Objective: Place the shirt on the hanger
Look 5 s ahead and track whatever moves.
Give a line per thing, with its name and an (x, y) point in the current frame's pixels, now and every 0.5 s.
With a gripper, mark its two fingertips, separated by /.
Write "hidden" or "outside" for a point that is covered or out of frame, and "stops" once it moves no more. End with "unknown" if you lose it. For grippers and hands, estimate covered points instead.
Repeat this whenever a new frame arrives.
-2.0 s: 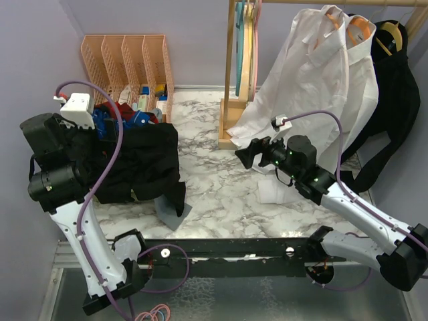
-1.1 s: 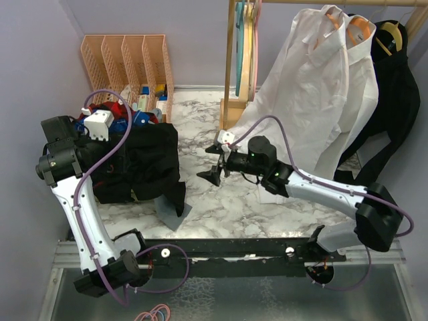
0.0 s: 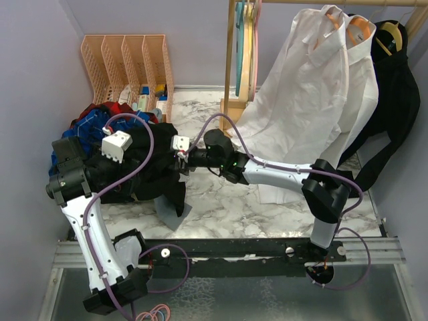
black shirt: (137, 165) (138, 162) (139, 159) (139, 159) (142, 158) (141, 143) (159, 123) (175, 140) (178, 179) stops
robot's left gripper: (116, 168)/(140, 180) (120, 159)/(142, 175) (111, 149)/(135, 162) (118, 145)/(140, 156) (139, 149)/(139, 149) (117, 107)/(117, 107) (112, 83)/(112, 83) (126, 77)/(126, 77) (175, 155)/(175, 155) (163, 145)/(163, 145) (157, 144)/(157, 144)
robot's right gripper: (165, 168)/(167, 155) (154, 123)/(155, 122) (155, 108)/(156, 107) (156, 110)/(156, 109) (160, 112)/(161, 111) (166, 72)/(167, 71) (199, 18)/(200, 16) (204, 77)/(205, 75) (224, 162)/(225, 162) (206, 178)/(220, 164) (222, 175)/(232, 152)

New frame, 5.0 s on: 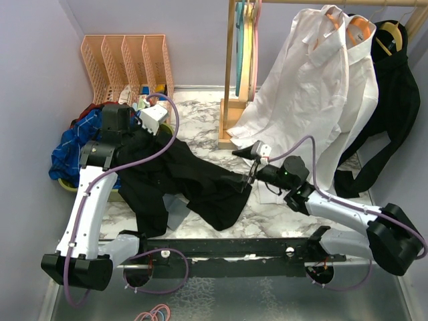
black shirt: (177, 179) (177, 179) (177, 179) (183, 169) (191, 141) (199, 134) (207, 156) (203, 189) stops
robot's left gripper: (157, 145)/(157, 145) (157, 146)/(157, 146) (157, 145)/(157, 145) (153, 121)/(153, 121) (150, 85)/(150, 85) (128, 70)/(128, 70) (138, 78)/(138, 78) (174, 143)/(174, 143) (203, 149)/(203, 149) (199, 136)/(199, 136) (193, 132)/(195, 133)
robot's right gripper: (221, 176)/(231, 152) (220, 187)/(223, 169) (219, 180)/(219, 177) (231, 138)/(232, 137) (269, 88)/(270, 86) (302, 44)/(303, 42) (266, 62)/(267, 60) (249, 173)/(249, 172) (244, 178)/(245, 178) (253, 168)/(254, 168) (254, 173)/(255, 173)

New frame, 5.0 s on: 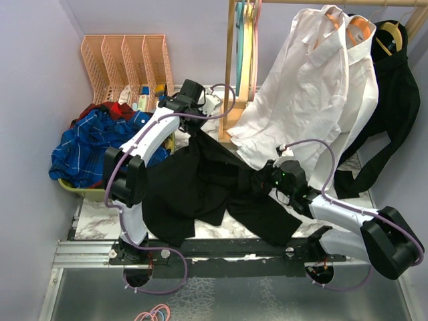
black shirt: (205, 191) (206, 193) (206, 193) (206, 193) (206, 193) (206, 193) (206, 193) (209, 191) (214, 188) stops
robot's left gripper: (193, 131)/(196, 133) (187, 120)/(202, 133) (176, 148)/(189, 165) (184, 156)/(192, 167) (184, 155)/(184, 156) (181, 150)/(181, 150) (180, 149)/(180, 149) (179, 142)/(179, 142) (186, 130)/(186, 130) (175, 126)/(187, 141) (167, 131)/(184, 151)
robot's right gripper: (254, 173)/(256, 173) (245, 154)/(260, 147) (232, 161)/(245, 149) (228, 166)/(237, 149) (221, 165)/(225, 148) (221, 171)/(222, 156) (226, 166)/(226, 158) (228, 152)/(229, 151) (243, 164)/(243, 163) (249, 164)/(250, 163) (236, 148)/(256, 138)

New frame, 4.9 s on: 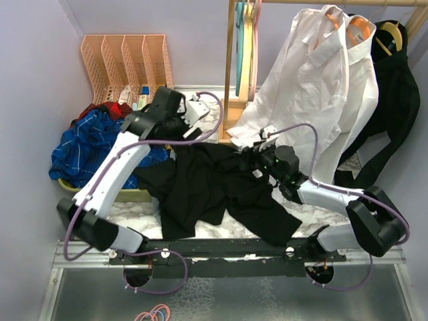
pink hanger: (255, 51) (255, 51) (255, 51) (254, 50) (252, 49) (250, 48) (248, 47) (248, 47) (251, 47) (253, 45) (265, 43)
robot's left gripper: (169, 126)/(183, 144) (166, 141)/(184, 158) (148, 156)/(169, 170) stops
robot's right gripper: (234, 152)/(253, 143) (245, 142)/(263, 131) (271, 63)/(278, 62) (249, 55)/(257, 55) (254, 46)/(265, 47) (248, 50)/(265, 52) (241, 54)/(259, 56) (238, 53)/(254, 55) (238, 59)/(246, 60) (250, 59)/(254, 60) (271, 57)/(274, 58)

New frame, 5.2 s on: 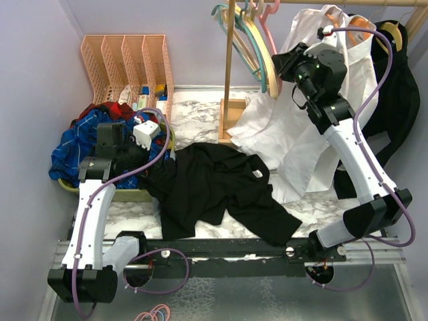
pink hanger: (270, 43) (276, 42) (281, 41) (281, 40) (298, 55) (313, 125) (310, 147) (304, 149) (303, 150) (301, 155) (294, 174)
robot's left gripper: (146, 158)/(166, 169) (146, 158)/(167, 169) (149, 159)/(168, 172) (167, 143)/(182, 163) (204, 155)/(213, 177) (227, 155)/(238, 172) (230, 158)/(236, 169) (227, 160)/(233, 170) (227, 161)/(233, 175) (229, 164)/(229, 164) (223, 147)/(223, 147)
robot's right gripper: (274, 56)/(277, 57) (279, 58)/(289, 59) (282, 60)/(284, 60) (286, 60)/(288, 60) (306, 78)/(308, 78) (319, 150)/(321, 151) (318, 169)/(319, 170) (312, 170)/(314, 170) (311, 172)/(312, 172) (309, 175)/(311, 175) (314, 191)/(315, 191)

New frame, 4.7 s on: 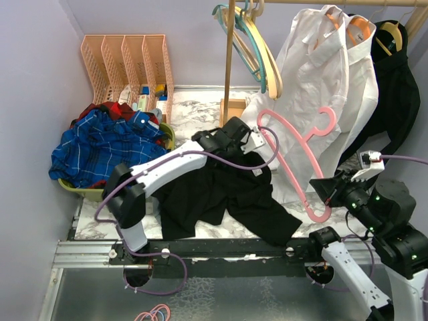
black shirt: (214, 189) (214, 188) (214, 187) (214, 185) (215, 183) (214, 182) (214, 178) (213, 181) (212, 184) stops
pink hanger: (300, 159) (289, 185) (280, 189) (269, 172) (258, 153) (249, 148) (246, 143) (243, 146) (242, 150) (240, 153) (240, 155)
robot's left gripper: (227, 155)/(227, 155) (220, 145)/(220, 145) (221, 135)/(221, 135) (226, 140)/(226, 140) (233, 131)/(233, 131) (235, 135)/(235, 135) (223, 158)/(226, 167) (201, 122)/(209, 138) (215, 118)/(219, 132) (219, 128)/(220, 139) (226, 134)/(227, 145)
robot's right gripper: (312, 180)/(313, 180) (311, 204)/(312, 203) (301, 210)/(303, 210) (288, 187)/(289, 186) (275, 164)/(276, 164) (265, 162)/(265, 162) (262, 155)/(263, 155) (260, 158)/(261, 158) (258, 166)/(259, 166) stops

